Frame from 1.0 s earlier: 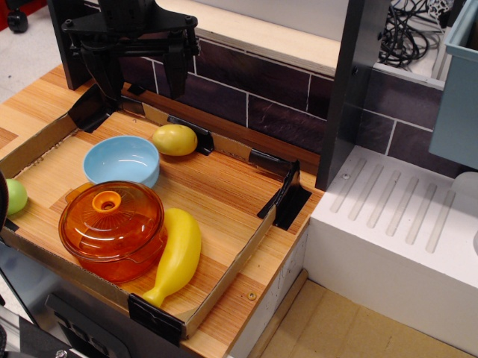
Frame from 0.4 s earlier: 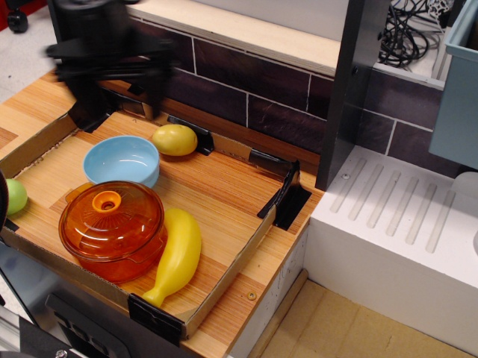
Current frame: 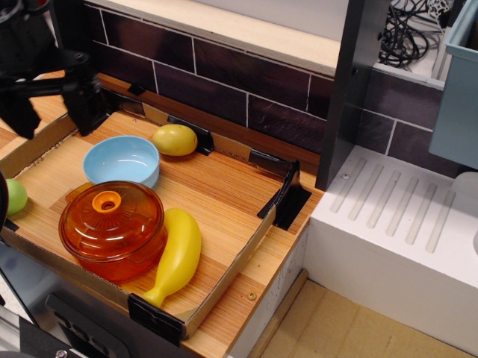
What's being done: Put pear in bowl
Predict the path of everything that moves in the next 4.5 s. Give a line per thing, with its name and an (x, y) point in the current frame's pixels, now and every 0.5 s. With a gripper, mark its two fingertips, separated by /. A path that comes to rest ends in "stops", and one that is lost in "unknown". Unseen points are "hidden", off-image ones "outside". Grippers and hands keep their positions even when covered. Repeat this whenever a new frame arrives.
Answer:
green pear: (10, 197) (10, 197) (10, 197) (11, 197) (20, 198) (22, 188) (40, 163) (86, 165) (131, 167) (107, 163)
black robot gripper: (28, 138)/(87, 135) (5, 174)/(44, 172) (0, 188)/(28, 186) (0, 195)/(29, 193) (0, 202)/(44, 201) (5, 193)/(45, 193) (23, 165)/(66, 162) (66, 160)/(113, 155) (109, 156)/(160, 149) (87, 135)/(143, 127)

